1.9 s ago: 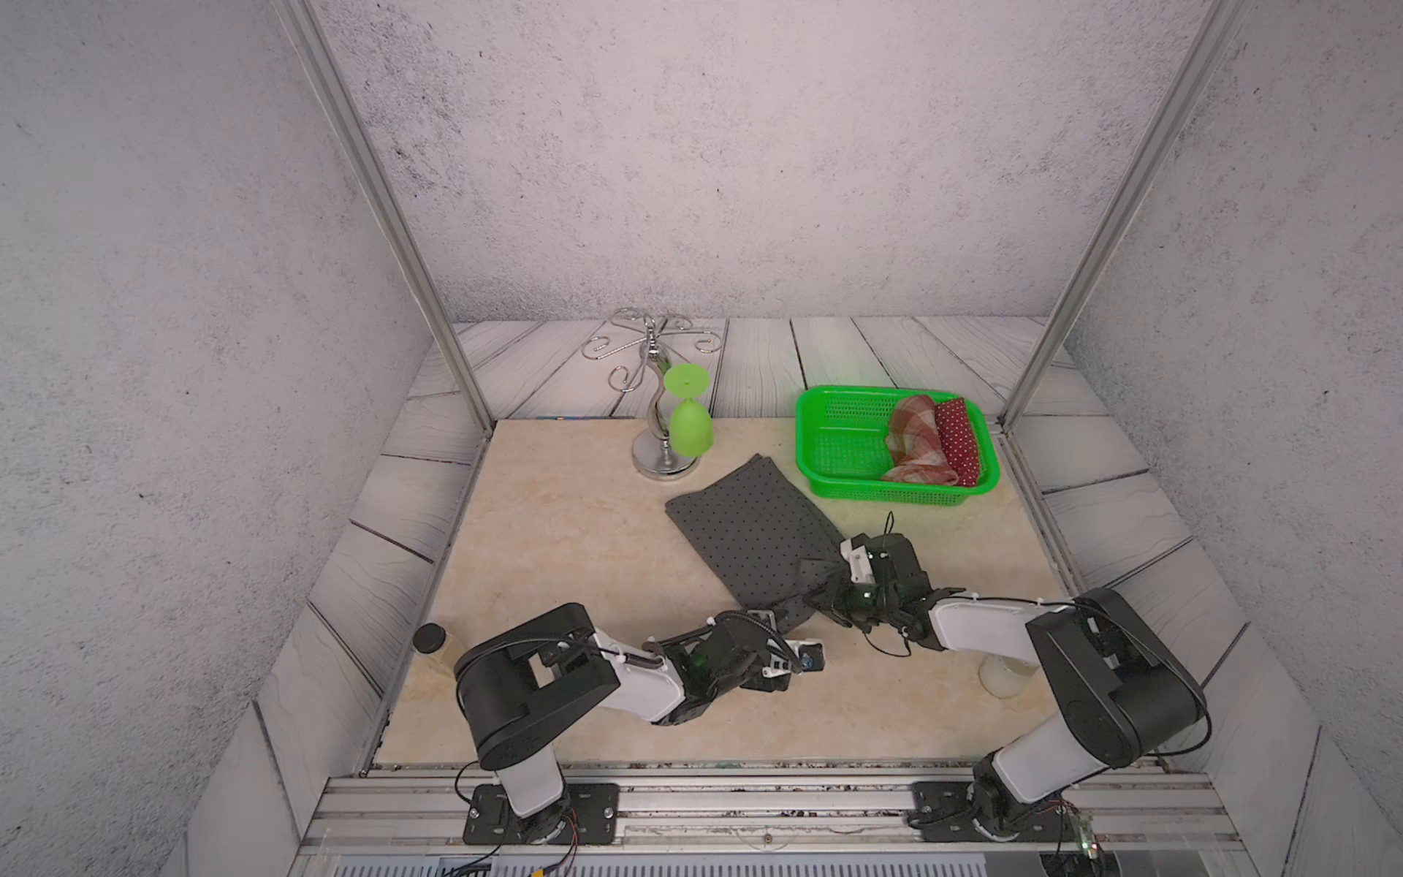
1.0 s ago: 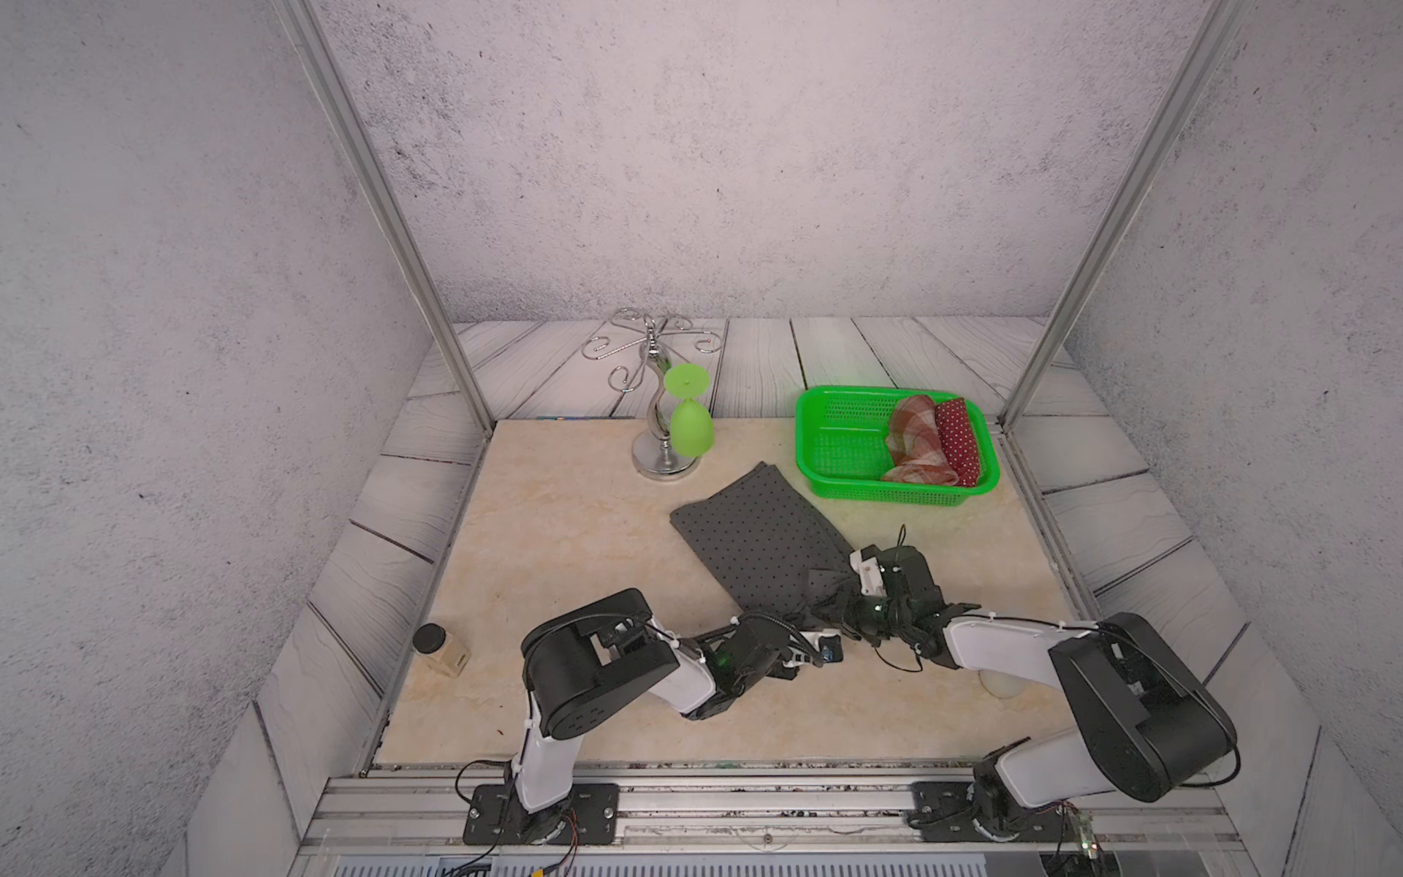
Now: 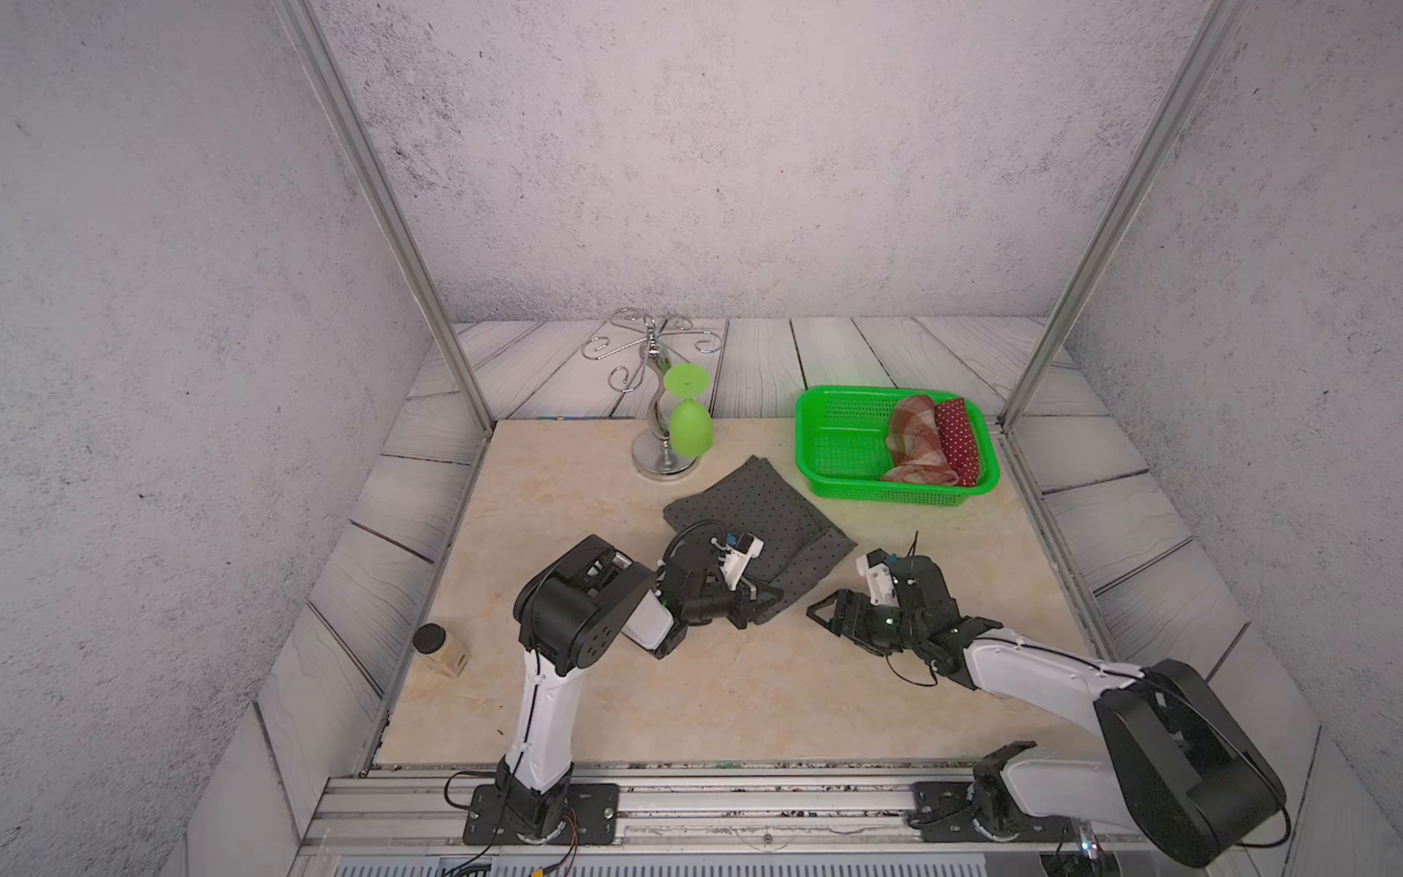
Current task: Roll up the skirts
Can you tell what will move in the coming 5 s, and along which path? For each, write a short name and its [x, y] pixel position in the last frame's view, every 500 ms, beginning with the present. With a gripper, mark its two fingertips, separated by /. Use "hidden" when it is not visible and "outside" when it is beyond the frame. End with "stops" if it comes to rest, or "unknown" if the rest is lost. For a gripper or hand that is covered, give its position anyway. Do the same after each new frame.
robot's left gripper: [780, 592]/[783, 594] [793, 599]/[795, 600] [784, 598]/[799, 610] [797, 620]/[813, 664] [788, 615]/[798, 658] [798, 614]/[802, 631] [792, 617]/[794, 621] [791, 608]/[793, 609] [799, 600]/[800, 600] [798, 599]/[800, 599] [784, 598]/[800, 602]
robot's right gripper: [809, 611]/[836, 626] [799, 586]/[820, 602] [809, 588]/[813, 591] [815, 596]/[819, 599] [820, 595]/[824, 598] [819, 597]/[823, 600] [820, 601]/[826, 606] [815, 590]/[841, 607] [810, 588]/[838, 609] [809, 566]/[826, 582] [818, 571]/[821, 574]

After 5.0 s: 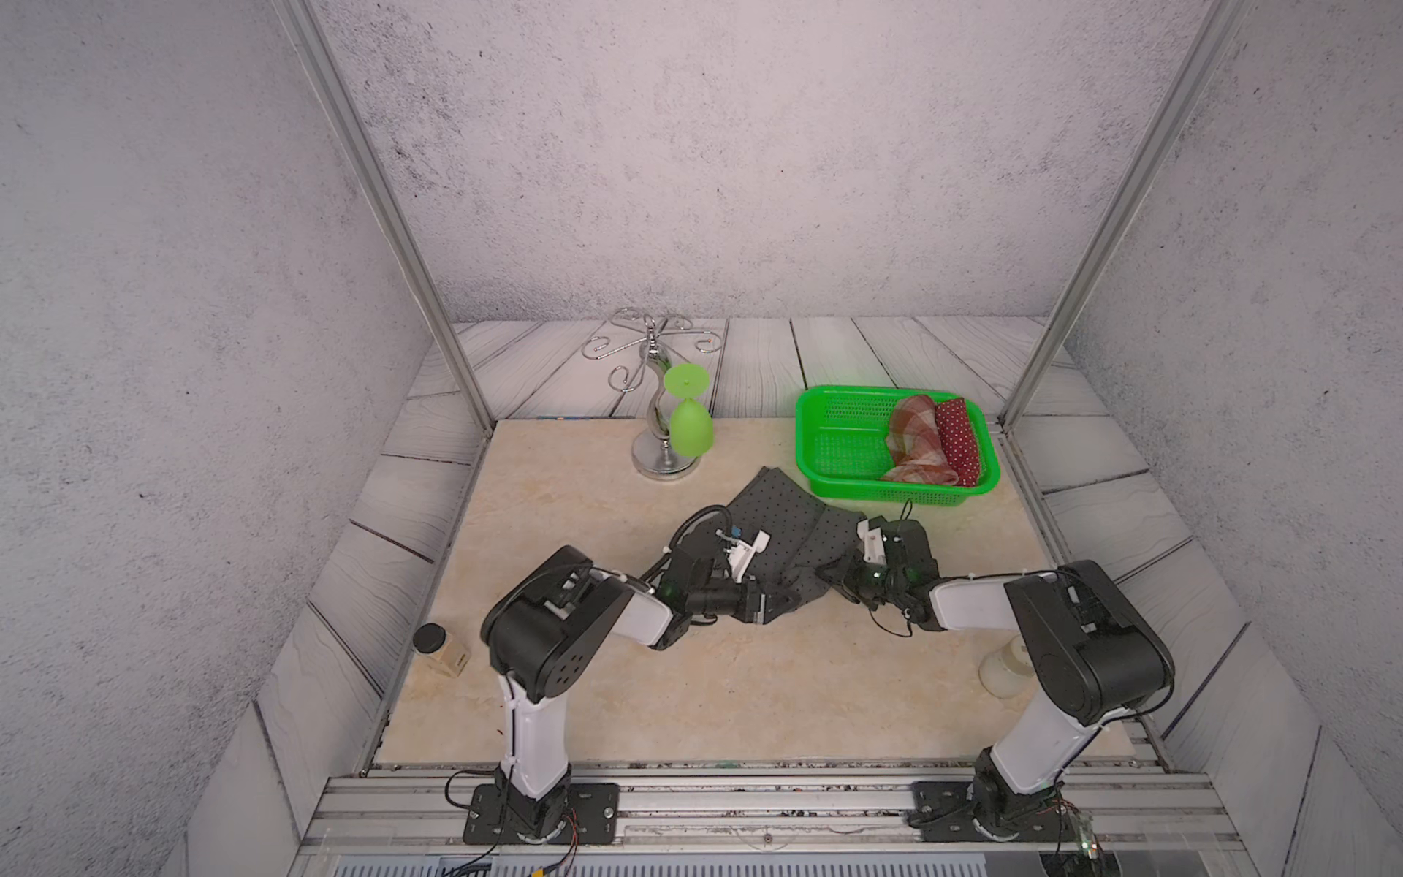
robot's left gripper: [782, 594]/[800, 600] [793, 622]/[807, 663] [792, 607]/[802, 645] [802, 601]/[813, 638] [797, 589]/[815, 627] [813, 609]/[822, 651] [798, 595]/[807, 627] [802, 607]/[804, 613] [786, 606]/[790, 611] [780, 594]/[783, 596] [784, 584]/[785, 584]
robot's right gripper: [818, 571]/[822, 574] [822, 585]/[826, 587] [819, 592]/[823, 594] [819, 594]/[823, 596] [817, 594]/[821, 596] [816, 594]/[820, 596] [816, 596]/[819, 599] [820, 599]/[824, 603] [822, 593]/[844, 607] [812, 583]/[840, 600] [799, 557]/[823, 575]

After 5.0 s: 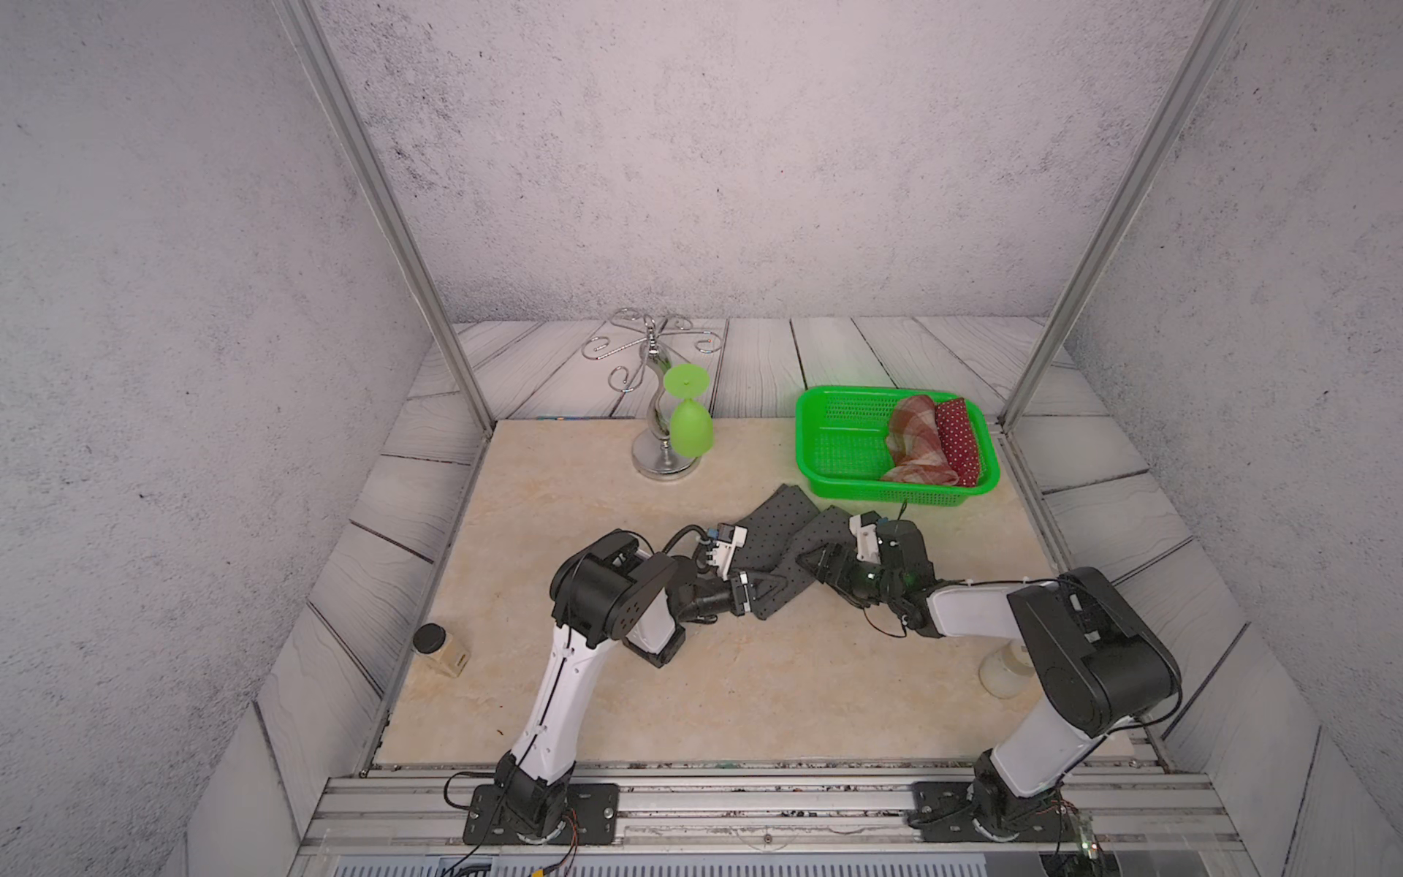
dark grey dotted skirt: [776, 550] [778, 548] [789, 566] [795, 577] [797, 577] [793, 568] [791, 557] [797, 560] [798, 561] [798, 567] [800, 574]
robot's left gripper: [784, 584]/[786, 584] [776, 577]/[795, 582] [802, 598]/[826, 661] [803, 611]/[808, 669] [803, 617]/[807, 645] [797, 611]/[799, 617] [783, 589]/[786, 592] [793, 594]/[795, 596] [792, 591]/[798, 596] [799, 562]/[830, 622] [801, 623]/[798, 680]
robot's right gripper: [799, 559]/[824, 577] [811, 565]/[813, 566] [825, 587]/[827, 588] [829, 600]/[831, 601] [829, 601]/[831, 602] [831, 599]/[845, 606] [823, 591]/[856, 606] [803, 551]/[831, 568] [813, 561]/[815, 562] [823, 572]/[827, 574] [829, 584]/[832, 586]

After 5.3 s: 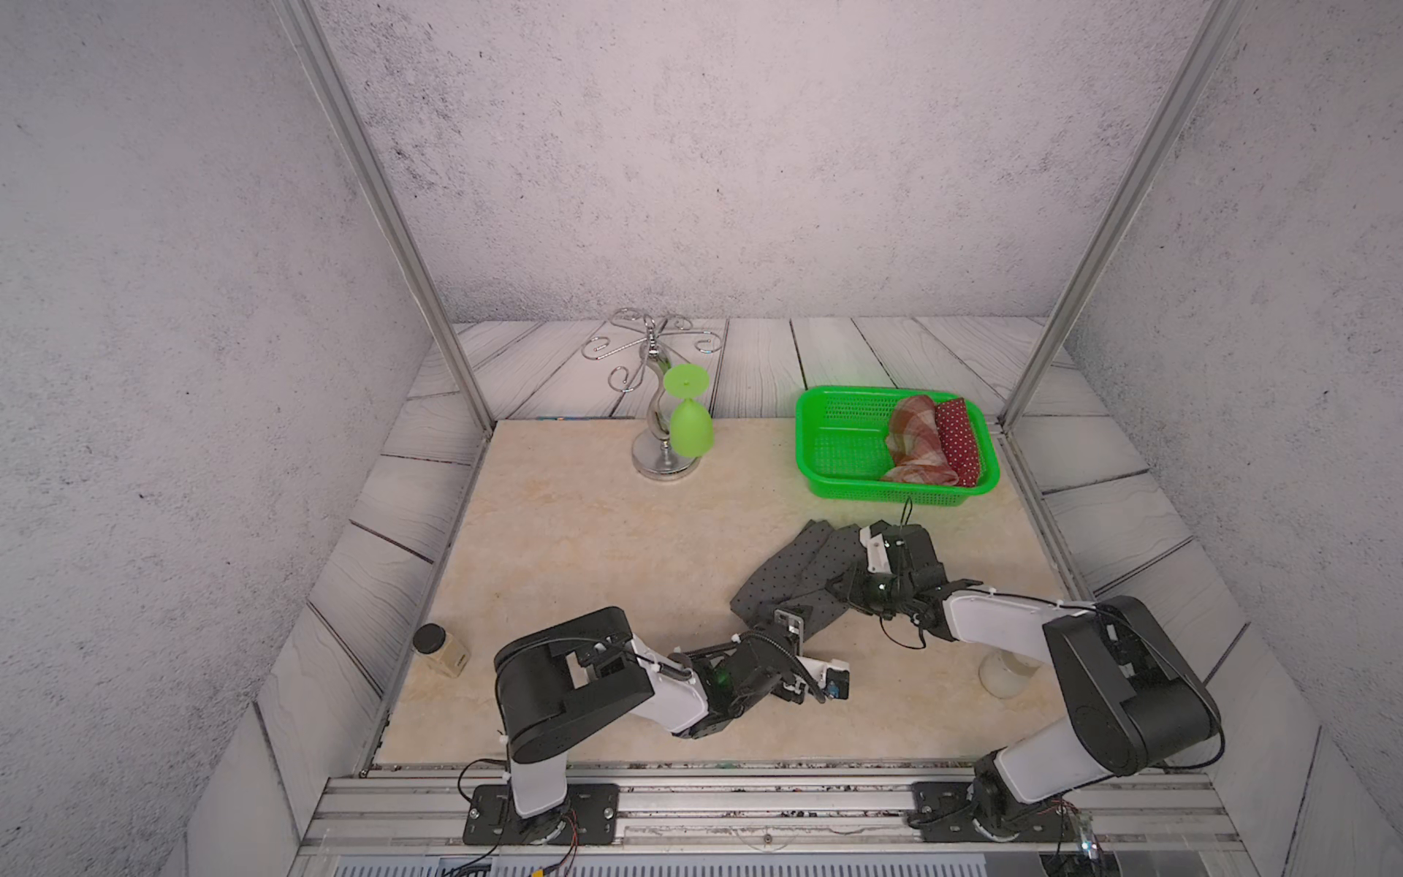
robot's left gripper: [807, 609]/[806, 662] [806, 624]/[806, 627] [797, 612]/[801, 621] [797, 602]/[802, 607] [810, 607]/[814, 611] [814, 603]/[822, 611] [805, 598]/[837, 650] [808, 622]/[812, 677] [831, 616]/[828, 663] [824, 612]/[823, 636] [825, 622]/[826, 626]
robot's right gripper: [827, 587]/[831, 589] [831, 590]/[835, 592] [837, 594]/[861, 605] [820, 585]/[849, 601] [807, 561]/[834, 580] [824, 572]/[827, 574] [827, 578]/[833, 582] [828, 584]/[834, 588] [827, 585]/[833, 588] [827, 585]/[834, 589] [839, 590]/[845, 594]

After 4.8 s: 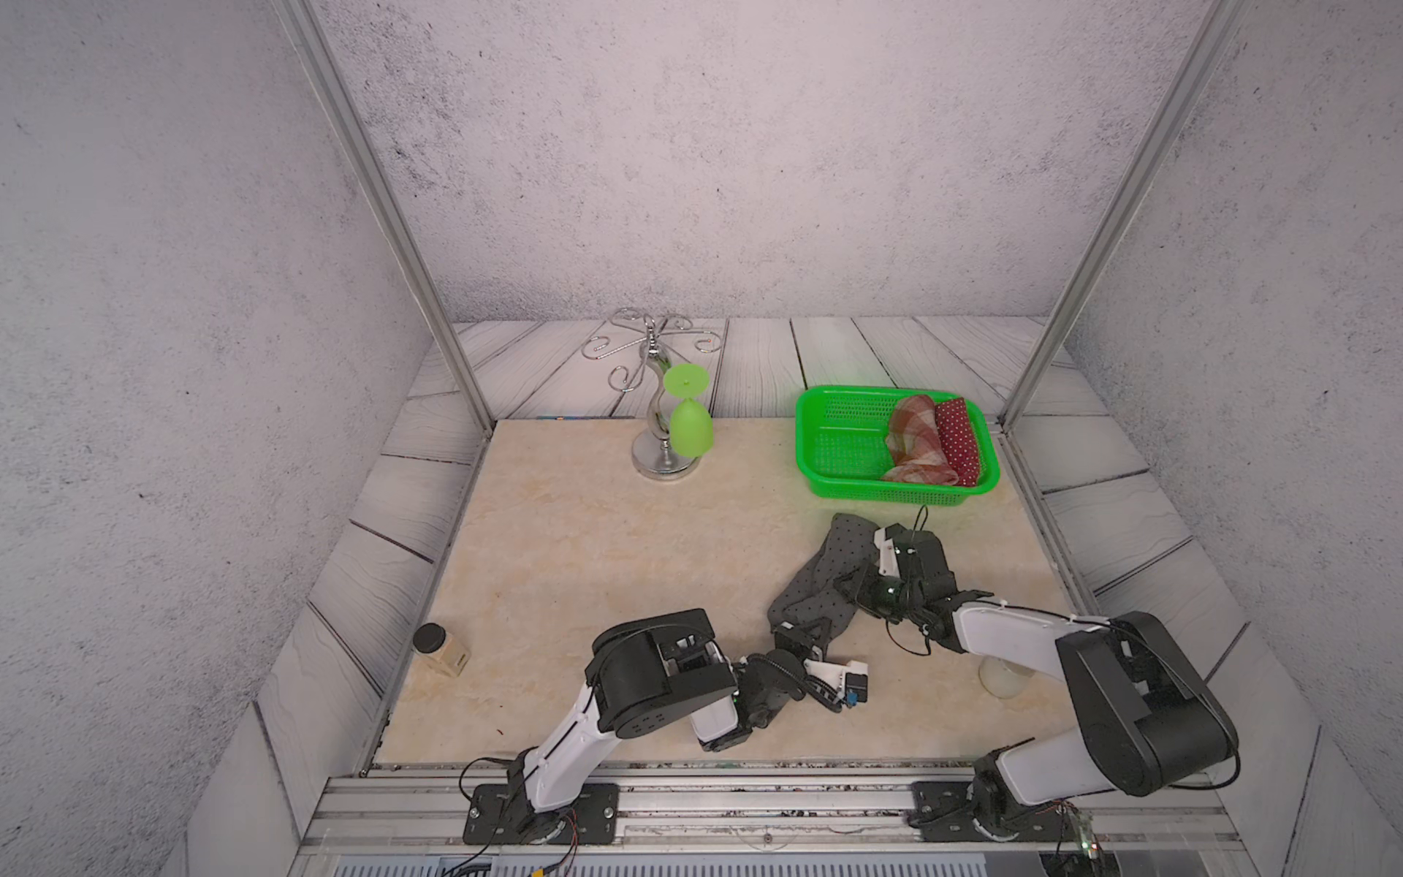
dark grey dotted skirt: [824, 583] [806, 569] [788, 555] [785, 547] [784, 544] [783, 544] [783, 544] [783, 544] [790, 547] [826, 453] [857, 387]
robot's left gripper: [825, 621]/[825, 624] [818, 623]/[821, 628] [766, 592]/[770, 595] [766, 581]/[769, 582] [773, 576]/[776, 576] [774, 575]/[777, 576] [774, 574]/[777, 575] [774, 574]/[777, 575] [734, 578]/[768, 586] [712, 558]/[754, 573] [677, 598]/[722, 618]
robot's right gripper: [835, 585]/[842, 589] [838, 595]/[845, 598] [838, 588]/[870, 606] [820, 558]/[854, 578] [796, 532]/[839, 552] [788, 528]/[832, 554] [764, 528]/[810, 548] [777, 541]/[800, 548] [784, 540]/[795, 541] [820, 438]/[832, 437] [845, 419]/[857, 419]

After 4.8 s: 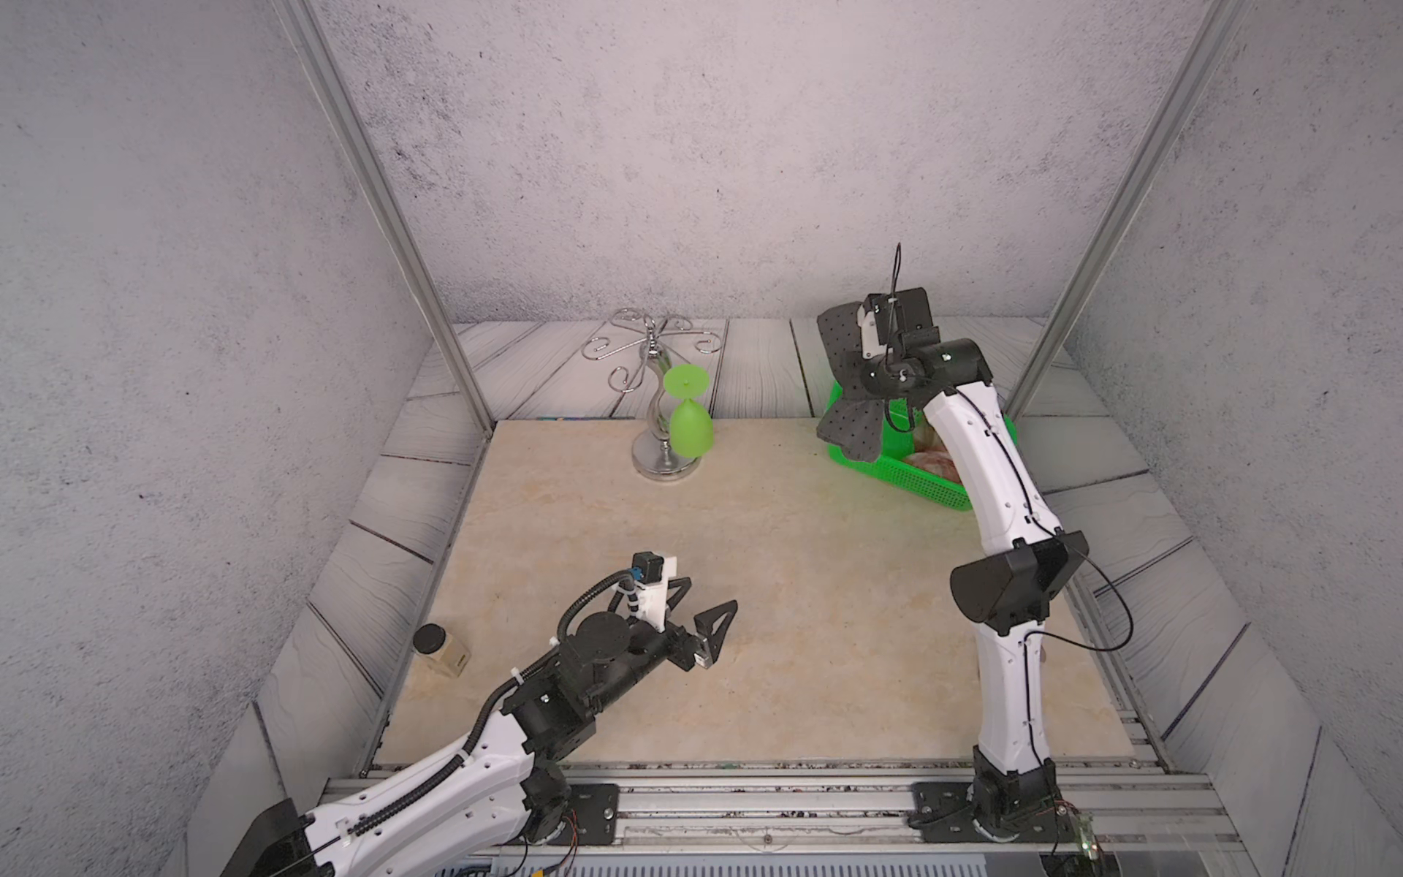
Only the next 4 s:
dark grey dotted skirt: [853, 381] [863, 396] [873, 410] [878, 438] [882, 466] stops
robot's left gripper: [690, 582]/[734, 603] [678, 604]/[723, 624] [677, 613]/[722, 633] [684, 623]/[728, 643] [675, 612]/[722, 632] [647, 600]/[700, 618] [608, 543]/[668, 547] [542, 544]/[598, 528] [534, 529]/[589, 525]
robot's right gripper: [846, 378]/[858, 378] [851, 384]/[861, 385] [863, 408]/[871, 410] [874, 472]/[884, 473] [865, 485]/[909, 484] [884, 422]/[936, 423] [922, 542]/[980, 548] [935, 540]/[994, 551] [934, 532]/[991, 543]

